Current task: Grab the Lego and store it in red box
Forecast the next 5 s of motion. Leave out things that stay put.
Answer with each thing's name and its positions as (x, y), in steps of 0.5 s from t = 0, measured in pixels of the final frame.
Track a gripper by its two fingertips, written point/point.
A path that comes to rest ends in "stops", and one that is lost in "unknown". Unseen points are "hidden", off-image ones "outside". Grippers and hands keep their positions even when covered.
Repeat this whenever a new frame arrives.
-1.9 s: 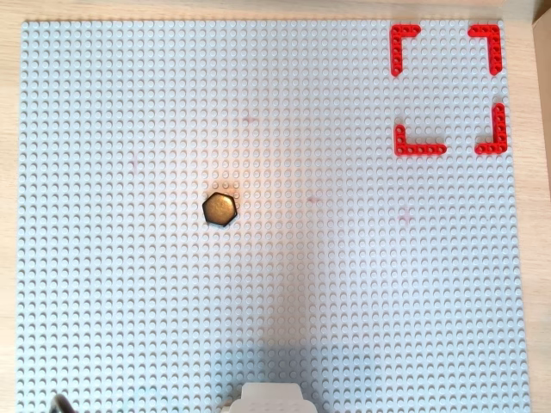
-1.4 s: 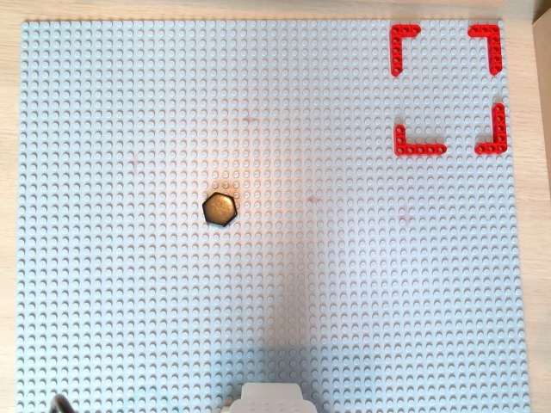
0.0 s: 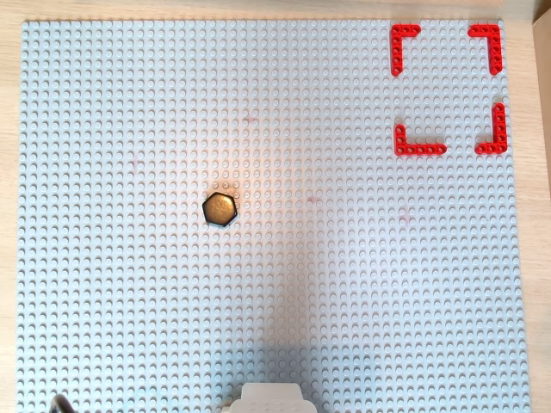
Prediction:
white robot gripper: outside outside outside (171, 339)/(220, 330) (178, 285)/(226, 272) (184, 231)/(231, 215) (186, 219)/(230, 204) (184, 203)/(226, 188) (185, 209)/(226, 194) (201, 203)/(244, 190) (200, 215)/(241, 201)

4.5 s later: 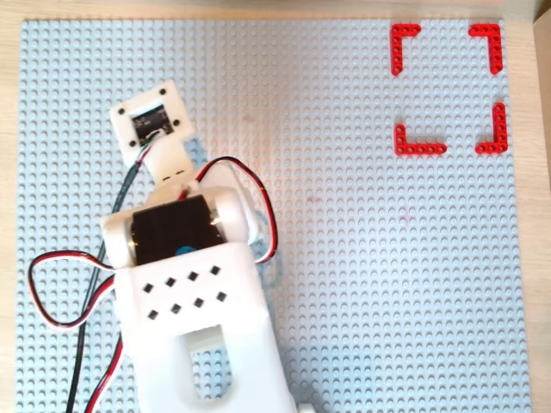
white robot gripper: (201, 203)/(244, 190) (200, 215)/(241, 201) (201, 217)/(238, 205) (203, 217)/(236, 205) (250, 202)/(280, 196) (361, 171)/(394, 175) (450, 141)/(484, 153) (448, 116)/(479, 129) (426, 103)/(456, 116) (422, 92)/(463, 109) (418, 185)/(478, 206)

